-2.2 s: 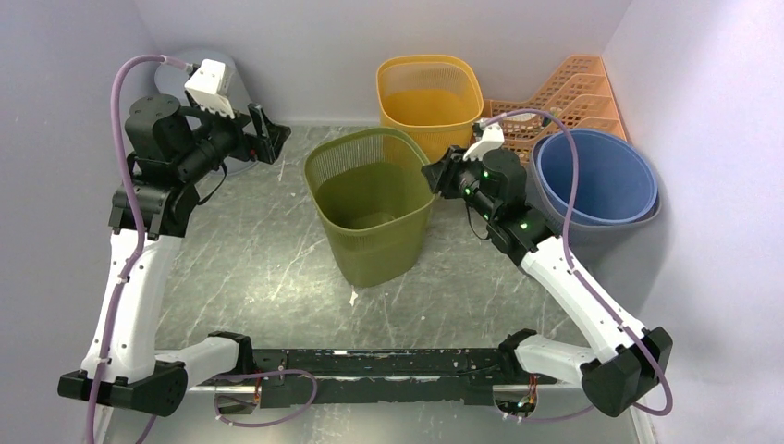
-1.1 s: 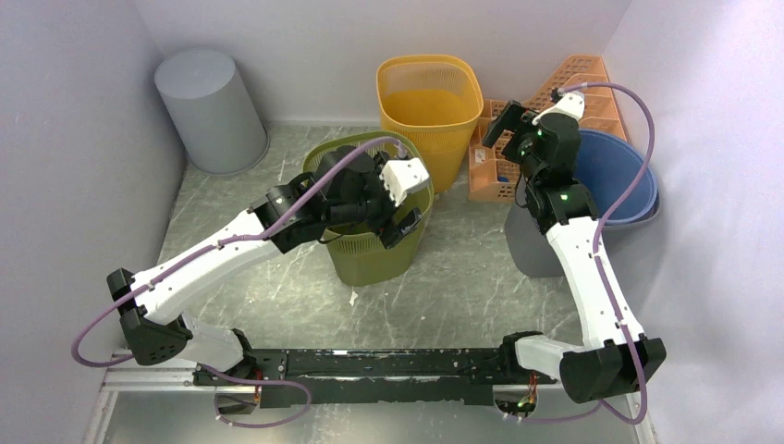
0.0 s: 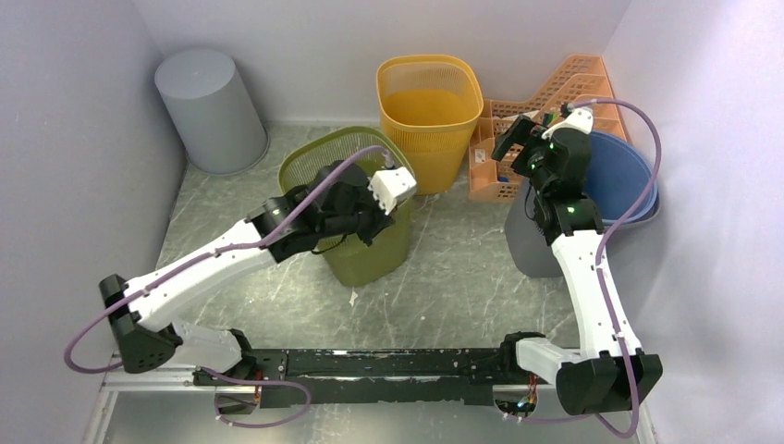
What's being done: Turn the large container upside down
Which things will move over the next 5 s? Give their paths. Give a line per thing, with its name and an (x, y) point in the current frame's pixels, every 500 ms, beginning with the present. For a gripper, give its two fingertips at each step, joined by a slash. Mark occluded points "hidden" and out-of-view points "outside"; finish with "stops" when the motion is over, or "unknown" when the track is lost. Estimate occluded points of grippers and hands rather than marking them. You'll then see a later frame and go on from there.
olive green mesh basket: (353, 206) (414, 243) (396, 239) (368, 228) (338, 214) (329, 205) (304, 186) (276, 171) (254, 176) (253, 195) (254, 198)
grey mesh basket: (579, 206) (579, 206) (579, 206) (579, 206) (579, 206) (579, 206) (578, 207) (577, 208) (575, 211) (573, 214) (569, 219)
robot's left gripper: (394, 220)/(394, 220) (406, 238)/(406, 238) (356, 210)/(356, 210) (332, 210)/(332, 210) (293, 189)/(293, 189) (284, 186)/(284, 186) (252, 183)/(252, 183) (225, 194)/(224, 192) (216, 209)/(213, 205) (221, 213)/(218, 207) (201, 186)/(211, 167)
robot's right gripper: (500, 137)/(537, 152) (502, 135)/(539, 149) (504, 134)/(540, 148) (503, 132)/(539, 146) (502, 128)/(537, 141) (493, 137)/(527, 146) (487, 140)/(520, 146) (481, 140)/(515, 145) (481, 138)/(514, 144) stops

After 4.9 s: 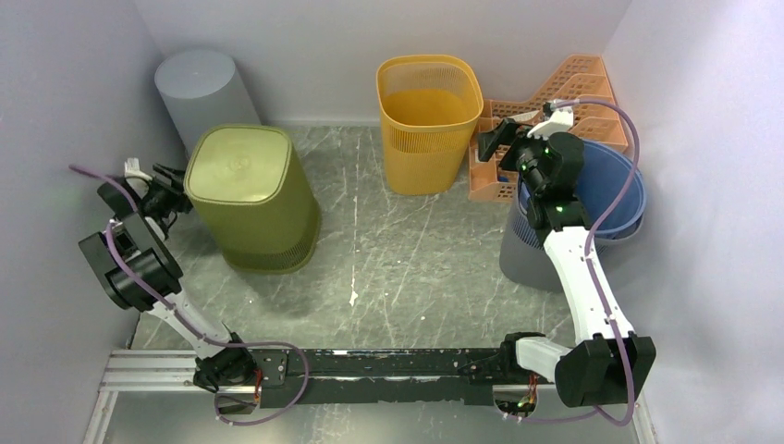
olive green mesh basket: (254, 199) (257, 196) (257, 196) (257, 196) (257, 196) (257, 196) (207, 192) (185, 191) stops
robot's left gripper: (206, 191)/(211, 175) (181, 146)/(204, 130) (186, 86)/(224, 89) (327, 129)/(356, 147) (340, 183)/(372, 195) (329, 194)/(361, 199) (279, 200)/(311, 197) (254, 195)/(286, 190) (260, 196)/(292, 193) (315, 188)/(347, 192) (328, 211)/(359, 218)
robot's right gripper: (478, 135)/(511, 140) (472, 135)/(506, 139) (459, 143)/(493, 144) (456, 162)/(491, 164) (458, 154)/(495, 157) (458, 154)/(496, 157) (459, 154)/(497, 156) (458, 154)/(496, 157) (458, 154)/(496, 156) (421, 130)/(460, 121) (381, 118)/(415, 103)

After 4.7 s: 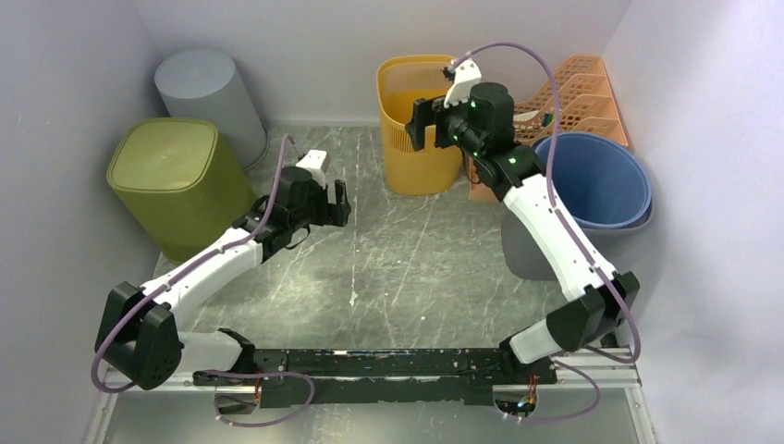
yellow mesh basket: (428, 124) (428, 124) (429, 124) (424, 126) (384, 137) (343, 147) (334, 152) (334, 146) (328, 137) (328, 129) (338, 126)
robot's left gripper: (319, 203)/(350, 208) (326, 216)/(357, 223) (322, 216)/(353, 224) (315, 181)/(349, 191) (260, 124)/(304, 135) (255, 129)/(298, 141) (255, 132)/(298, 145) (264, 133)/(307, 145) stops
robot's right gripper: (407, 126)/(444, 114) (371, 126)/(404, 110) (370, 132)/(402, 115) (389, 119)/(391, 118) (370, 117)/(373, 116) (338, 125)/(339, 124) (365, 127)/(366, 127) (382, 133)/(382, 134) (374, 122)/(374, 123) (362, 117)/(361, 117) (395, 124)/(395, 125)

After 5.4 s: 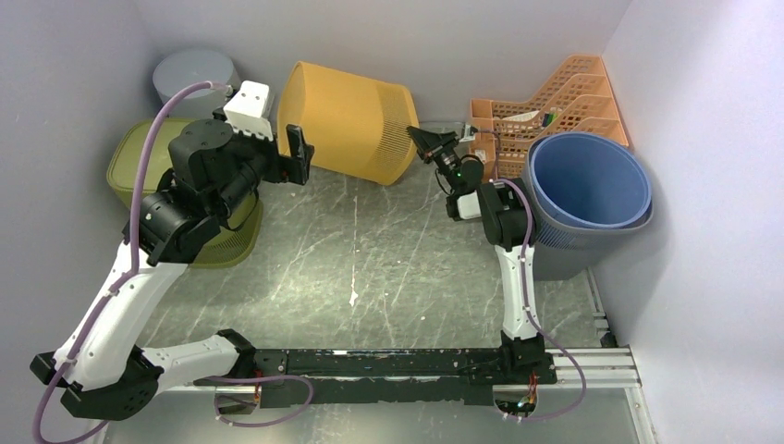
yellow mesh basket: (348, 123) (353, 121) (357, 117) (371, 116) (391, 114) (412, 113) (412, 113) (408, 113) (386, 113) (320, 112) (303, 112)
robot's left gripper: (269, 135)/(313, 147) (277, 143)/(318, 155) (279, 146)/(321, 158) (282, 149)/(323, 161) (288, 150)/(327, 163) (289, 152)/(329, 165) (289, 157)/(328, 170) (286, 160)/(325, 172) (286, 162)/(325, 175) (284, 154)/(324, 167) (286, 156)/(325, 170)
robot's right gripper: (409, 130)/(409, 131) (414, 135)/(414, 135) (418, 131)/(418, 132) (425, 131)/(427, 133) (440, 147)/(442, 150) (438, 180)/(441, 182) (441, 149)/(451, 155) (454, 122)/(473, 133) (431, 121)/(450, 128) (343, 130)/(362, 131) (363, 138)/(384, 137)

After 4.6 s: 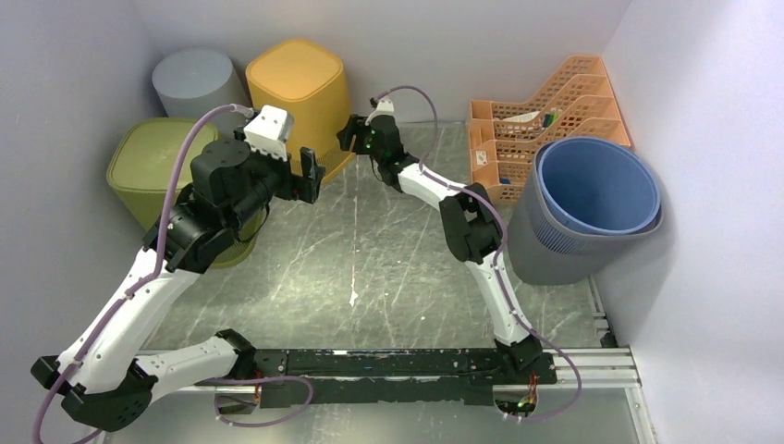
blue bucket: (588, 201) (588, 201) (588, 201) (588, 201) (588, 201) (588, 201) (588, 201) (590, 202) (607, 189) (618, 144) (597, 98)
robot's left gripper: (284, 154)/(324, 167) (288, 162)/(327, 176) (298, 171)/(334, 184) (309, 176)/(343, 191) (315, 178)/(347, 194) (315, 179)/(348, 195) (315, 184)/(348, 200) (315, 186)/(347, 202) (312, 185)/(345, 201) (308, 174)/(342, 190) (293, 152)/(330, 169)
robot's right gripper: (340, 134)/(358, 134) (373, 119)/(396, 118) (470, 112)/(500, 115) (536, 141)/(563, 147) (555, 165)/(580, 172) (548, 156)/(572, 164) (544, 157)/(566, 166) (547, 157)/(551, 158) (564, 144)/(569, 146) (614, 86)/(619, 88) (632, 54)/(638, 56)

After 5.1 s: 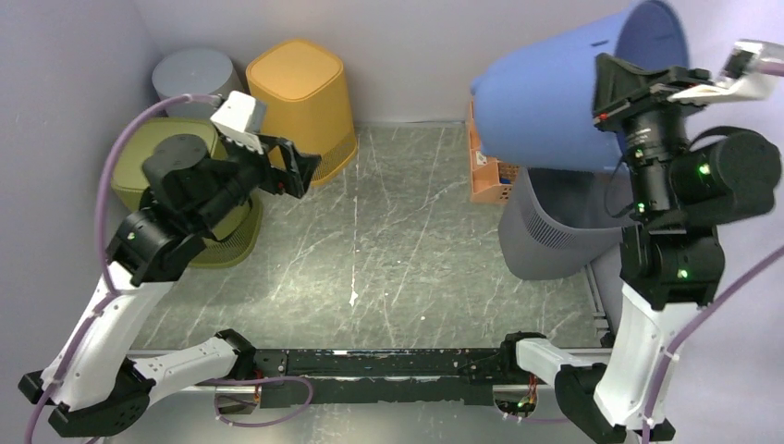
blue bucket: (576, 94) (476, 114) (407, 162) (360, 196) (328, 216) (312, 226) (330, 211) (350, 186) (361, 177) (349, 182) (339, 186)
robot's left gripper: (279, 139)/(319, 155) (235, 128)/(282, 141) (248, 128)/(294, 141) (234, 124)/(282, 134) (229, 125)/(277, 136) (229, 127)/(278, 137) (231, 129)/(280, 139) (231, 130)/(280, 139) (236, 136)/(284, 146) stops
robot's right gripper: (604, 52)/(609, 53) (515, 56)/(519, 56) (402, 92)/(405, 92) (337, 162)/(339, 161) (317, 171)/(319, 170) (332, 178)/(334, 178) (373, 164)/(374, 164) (400, 162)/(401, 163) (403, 205)/(404, 205) (392, 196)/(400, 196) (388, 184)/(400, 183)

